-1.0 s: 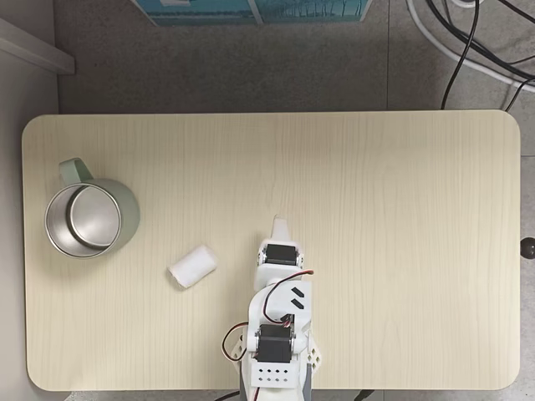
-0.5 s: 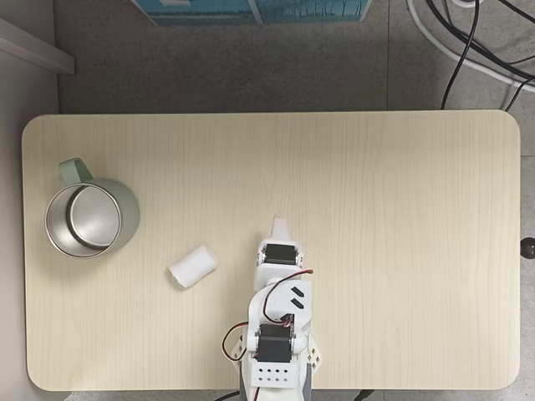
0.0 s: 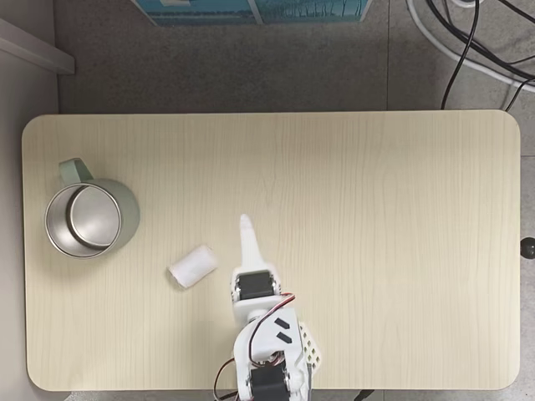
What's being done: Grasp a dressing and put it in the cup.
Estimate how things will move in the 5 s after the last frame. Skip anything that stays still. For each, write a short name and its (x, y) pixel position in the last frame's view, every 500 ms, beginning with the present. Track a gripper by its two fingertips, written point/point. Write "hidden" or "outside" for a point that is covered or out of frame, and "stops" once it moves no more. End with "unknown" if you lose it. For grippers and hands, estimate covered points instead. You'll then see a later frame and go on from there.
white gauze dressing roll: (192, 267) (192, 267) hidden hidden (192, 267) hidden hidden hidden (137, 275) (99, 247) (81, 220)
white robot gripper: (245, 216)/(245, 218) (184, 207)/(187, 215) (169, 206)/(180, 229) (166, 220)/(192, 263) (167, 235)/(198, 277) (178, 251)/(198, 277) (181, 259)/(194, 277) (168, 268)/(178, 283) (132, 269)/(142, 283) (94, 242)/(104, 256) (75, 211)/(88, 230)

